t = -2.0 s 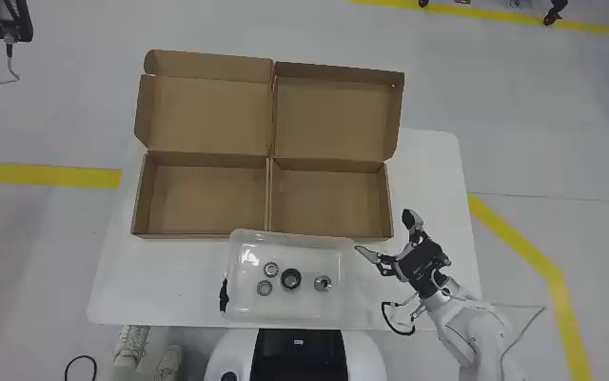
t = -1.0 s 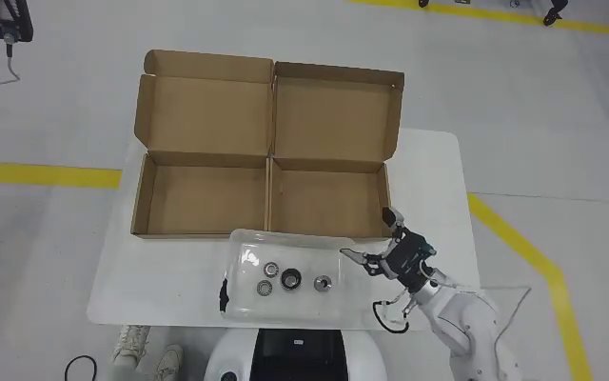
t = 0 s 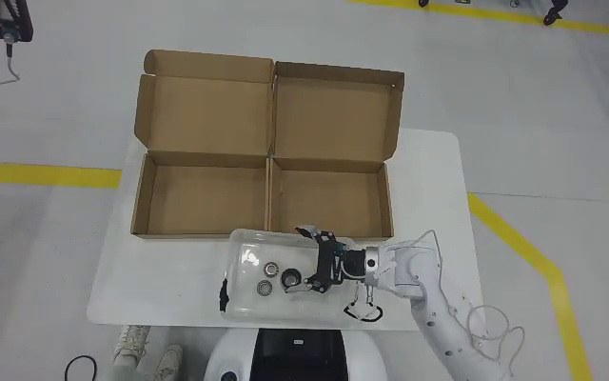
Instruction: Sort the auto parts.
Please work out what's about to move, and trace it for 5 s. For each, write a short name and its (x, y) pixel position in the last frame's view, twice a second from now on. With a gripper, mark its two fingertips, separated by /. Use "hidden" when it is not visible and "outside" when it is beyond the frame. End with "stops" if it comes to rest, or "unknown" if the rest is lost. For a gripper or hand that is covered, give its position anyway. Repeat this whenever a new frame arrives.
large dark cylindrical needle bearing: (291, 279) (291, 279) (291, 279) (291, 279) (291, 279) (287, 277) (275, 243) (280, 186) (297, 190) (319, 183) (318, 178)
robot's right gripper: (288, 296)/(296, 227) (286, 299)/(294, 230) (283, 302)/(287, 256) (287, 307)/(290, 260) (286, 304)/(289, 266) (282, 292)/(283, 272) (270, 259)/(274, 236) (277, 208)/(284, 176) (295, 214)/(305, 179) (320, 207)/(332, 174) (305, 184)/(318, 162)

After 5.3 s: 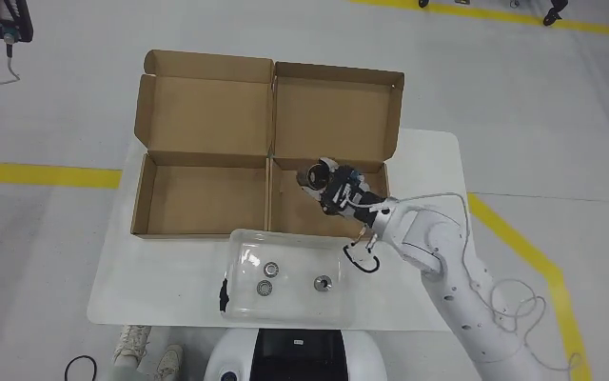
large dark cylindrical needle bearing: (313, 176) (311, 186) (309, 195) (308, 199) stops
slim silver cylindrical bearing: (323, 284) (323, 284) (323, 284) (323, 284) (323, 284) (323, 284) hidden hidden hidden hidden (299, 255)
robot's right gripper: (302, 188)/(313, 169) (304, 197)/(313, 184) (298, 203)/(307, 189) (295, 206)/(307, 189) (286, 214)/(305, 176) (294, 252)/(311, 201) (307, 290)/(318, 241) (312, 308)/(319, 261) (317, 302)/(323, 268) (319, 288)/(321, 277) (299, 267)/(300, 259)

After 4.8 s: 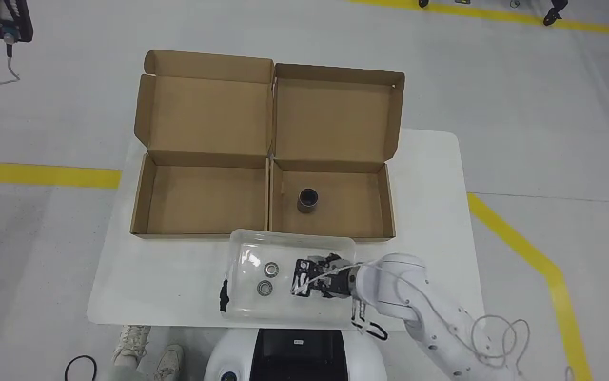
slim silver cylindrical bearing: (309, 271) (285, 231) (265, 189) (290, 170) (336, 172) (336, 171) (335, 167) (334, 183) (332, 195) (327, 199) (327, 201)
robot's right gripper: (310, 278)/(311, 271) (279, 239)/(281, 231) (264, 201)/(268, 190) (292, 182)/(296, 171) (337, 186)/(342, 175) (336, 184)/(342, 174) (330, 171)/(336, 164) (326, 187)/(331, 181) (327, 201)/(331, 196) (319, 206)/(330, 194) (314, 201)/(331, 181)

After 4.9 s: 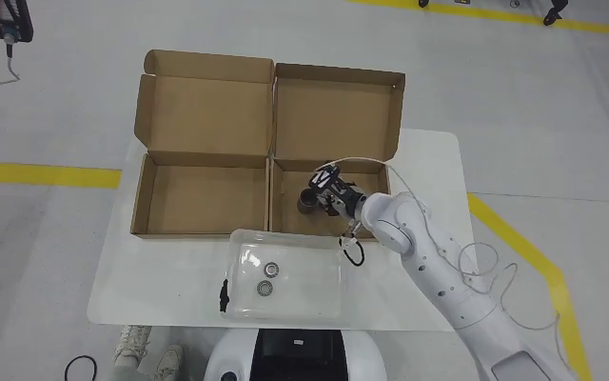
small tapered roller bearing: (271, 270) (271, 270) (271, 270) (271, 270) (271, 270) (271, 270) (271, 270) (270, 268) (265, 259) (261, 249) (274, 215)
robot's right gripper: (314, 203)/(331, 184) (310, 203)/(328, 179) (277, 260)/(285, 224) (268, 291)/(271, 264) (271, 291)/(273, 266) (269, 287)/(272, 261) (266, 285)/(269, 260) (266, 276)/(267, 268) (259, 273)/(259, 267) (253, 259)/(255, 253) (269, 225)/(271, 217)

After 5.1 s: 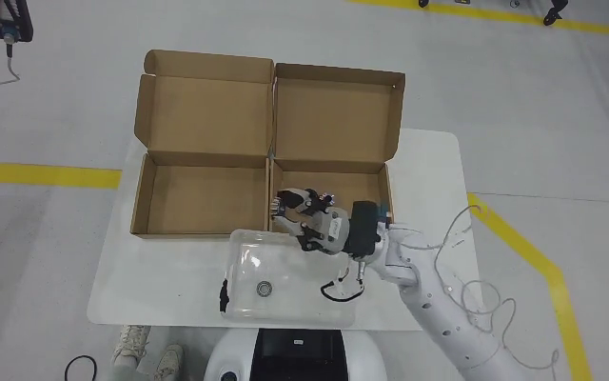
small tapered roller bearing: (278, 207) (302, 192) (333, 198) (317, 185) (287, 181) (248, 183) (229, 194) (228, 206) (228, 215) stops
robot's right gripper: (273, 217)/(275, 208) (299, 206)/(301, 195) (330, 214)/(334, 202) (315, 203)/(318, 193) (283, 182)/(286, 174) (240, 184)/(242, 178) (220, 202)/(222, 196) (220, 207)/(222, 202) (214, 217)/(224, 193) (195, 225)/(202, 193) (224, 280)/(228, 237)

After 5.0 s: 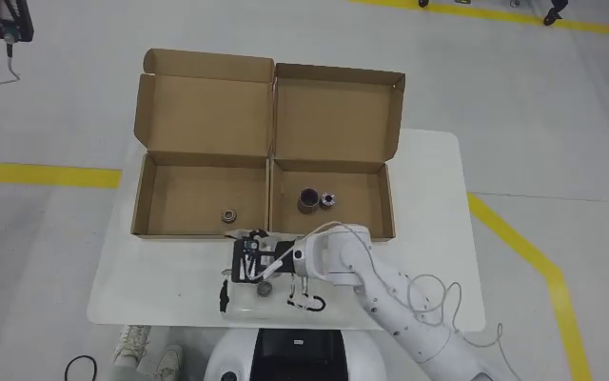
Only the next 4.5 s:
small tapered roller bearing: (265, 288) (265, 288) (265, 288) (264, 288) (262, 287) (253, 280) (240, 258) (232, 212) (285, 192) (316, 192)
robot's right gripper: (224, 280)/(228, 237) (254, 304)/(253, 270) (260, 313)/(258, 279) (263, 309)/(260, 276) (260, 295)/(259, 286) (251, 288)/(251, 281) (235, 270)/(236, 261) (228, 225)/(229, 214) (264, 196)/(268, 185) (320, 201)/(325, 189)

